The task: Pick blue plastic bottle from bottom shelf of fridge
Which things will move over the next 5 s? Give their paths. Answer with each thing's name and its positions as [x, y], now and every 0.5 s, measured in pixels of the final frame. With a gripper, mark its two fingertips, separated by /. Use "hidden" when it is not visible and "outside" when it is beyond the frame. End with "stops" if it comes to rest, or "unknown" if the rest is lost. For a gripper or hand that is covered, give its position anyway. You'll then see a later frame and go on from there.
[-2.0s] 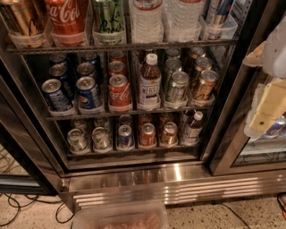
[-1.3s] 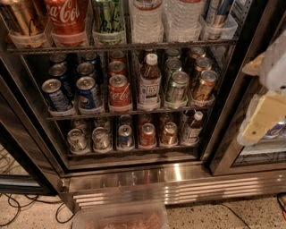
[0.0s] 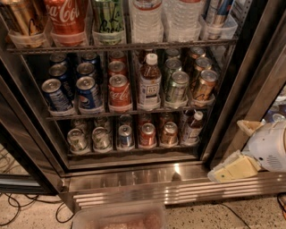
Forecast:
robot gripper with yellow fingers: [210, 178]/[237, 123] [200, 184]/[231, 131] [190, 191]/[226, 140] [180, 193]/[221, 146] [175, 188]/[220, 145] [174, 183]/[220, 141] [173, 177]/[217, 138] [172, 168]/[210, 134] [172, 157]/[199, 133] [175, 148]/[196, 131] [178, 142]/[196, 128]

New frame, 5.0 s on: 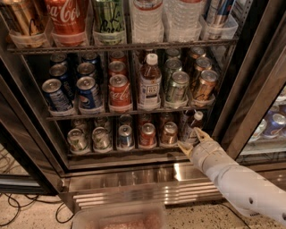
robot gripper with yellow fingers: [178, 142]/[196, 128] [182, 140]/[200, 126] [181, 131]/[201, 118] [181, 131]/[202, 117] [183, 132]/[203, 118] [184, 132]/[204, 119] [184, 132]/[203, 119] [181, 133]/[203, 118] stops

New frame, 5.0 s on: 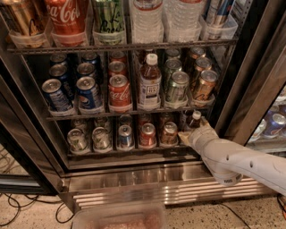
blue-labelled plastic tea bottle: [186, 119] [186, 119] [186, 119] [186, 119] [186, 119] [186, 119] [187, 120] [188, 122] [189, 123] [189, 124] [190, 126]
robot gripper with yellow fingers: [179, 133]/[203, 117] [179, 133]/[203, 117] [180, 131]/[202, 117] [181, 130]/[202, 118] [181, 129]/[201, 119] [181, 129]/[201, 119] [182, 127]/[202, 118] [182, 125]/[202, 115] [181, 124]/[201, 114] [179, 125]/[199, 115] [176, 128]/[195, 115]

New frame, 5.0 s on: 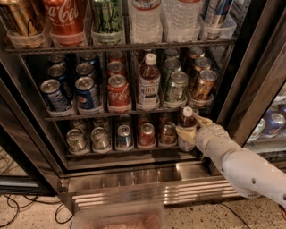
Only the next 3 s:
blue-labelled plastic tea bottle: [187, 130] [181, 137] [181, 139] [178, 142] [172, 149] [163, 158] [148, 168]
robot gripper with yellow fingers: [176, 128]/[195, 115] [171, 137]/[189, 122] [170, 140]/[189, 125] [169, 144]/[187, 127] [164, 152]/[182, 133] [157, 162]/[175, 140] [144, 174]/[162, 148]

